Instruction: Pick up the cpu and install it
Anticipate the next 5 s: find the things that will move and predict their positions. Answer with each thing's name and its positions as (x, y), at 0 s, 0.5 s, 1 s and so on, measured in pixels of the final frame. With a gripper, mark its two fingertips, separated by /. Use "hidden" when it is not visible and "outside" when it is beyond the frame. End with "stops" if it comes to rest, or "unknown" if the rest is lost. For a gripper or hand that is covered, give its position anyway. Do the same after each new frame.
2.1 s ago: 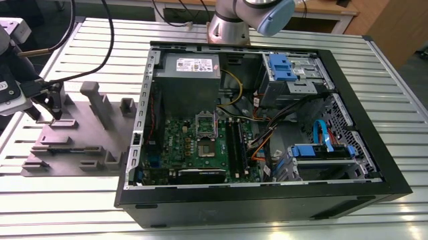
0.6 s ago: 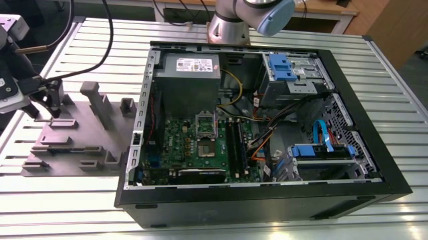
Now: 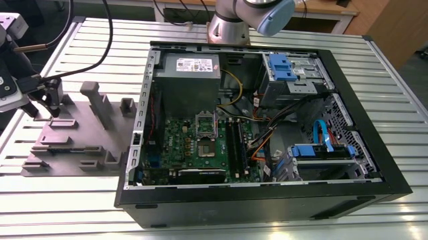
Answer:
square silver CPU chip: (44, 115) (44, 114) (43, 114) (43, 113) (40, 111) (37, 108) (35, 105) (32, 103) (29, 100) stops
gripper: (58, 120)/(39, 121) (58, 120)/(39, 120) (58, 120)/(39, 120) (57, 119)/(38, 120) (55, 117)/(36, 118) (52, 114)/(33, 115) (50, 111)/(29, 112) (47, 109)/(27, 109) (45, 107)/(24, 107) stops

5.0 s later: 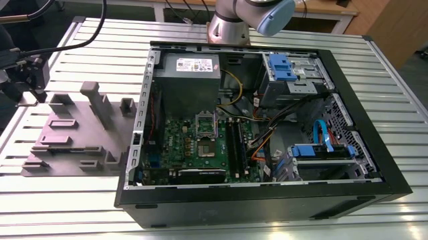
square silver CPU chip: (28, 99) (28, 99) (28, 99) (26, 97) (23, 94) (20, 91) (17, 88) (13, 84) (10, 80) (7, 77) (7, 77)
gripper: (44, 106)/(23, 106) (45, 106)/(24, 106) (45, 106)/(24, 106) (44, 105)/(23, 105) (42, 103)/(21, 103) (39, 100)/(17, 100) (35, 95)/(12, 95) (31, 91)/(8, 91) (27, 87)/(3, 87) stops

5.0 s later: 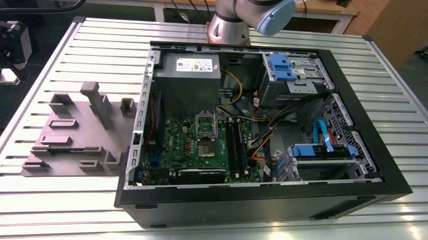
square silver CPU chip: (7, 77) (12, 77) (19, 77) (29, 77) (34, 78) (39, 78) (44, 78) (45, 78) (47, 78) (51, 78) (58, 78)
gripper: (25, 85)/(1, 84) (29, 85)/(5, 84) (37, 85)/(13, 85) (48, 85)/(24, 85) (56, 85)/(33, 85) (62, 85)/(38, 85) (62, 85)/(39, 85) (62, 85)/(39, 85) (63, 85)/(39, 85) (67, 85)/(44, 85) (74, 85)/(51, 85)

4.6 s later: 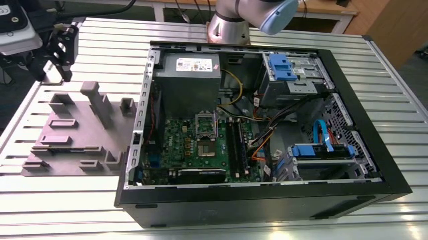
square silver CPU chip: (52, 78) (59, 78) (66, 79) (71, 79) (76, 79) (80, 79) (81, 79) (83, 79) (85, 79) (93, 80) (102, 80)
gripper: (69, 85)/(45, 85) (76, 85)/(53, 85) (82, 85)/(59, 85) (88, 85)/(65, 85) (92, 85)/(70, 85) (96, 85)/(73, 85) (97, 85)/(74, 85) (97, 85)/(74, 85) (100, 85)/(77, 85) (105, 86)/(82, 85) (112, 86)/(89, 86)

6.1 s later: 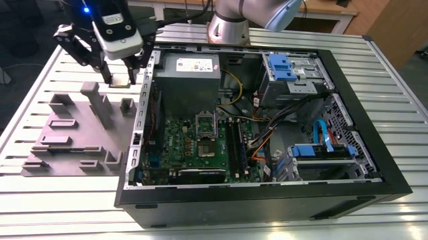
square silver CPU chip: (120, 81) (128, 81) (136, 81) (143, 82) (151, 82) (158, 82) (166, 82) (174, 82) (182, 83) (185, 84) (187, 86)
gripper: (134, 86)/(112, 86) (142, 86)/(121, 86) (150, 86)/(128, 86) (157, 86)/(135, 86) (163, 86)/(142, 86) (170, 86)/(149, 86) (178, 87)/(157, 86) (186, 87)/(166, 87) (194, 87)/(174, 87) (201, 87)/(181, 87) (205, 87)/(185, 87)

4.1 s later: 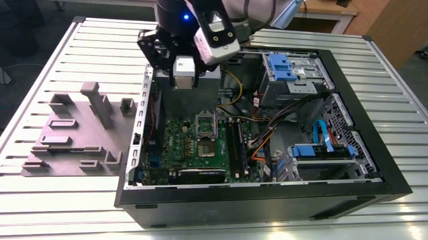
square silver CPU chip: (183, 83) (186, 84) (188, 86) (190, 88) (192, 89) (193, 92) (193, 96) (193, 99) stops
gripper: (196, 87)/(175, 87) (203, 87)/(182, 87) (205, 87)/(185, 87) (205, 88)/(185, 88) (205, 93)/(185, 92) (205, 97)/(185, 97) (205, 101)/(185, 100) (204, 103)/(185, 103) stops

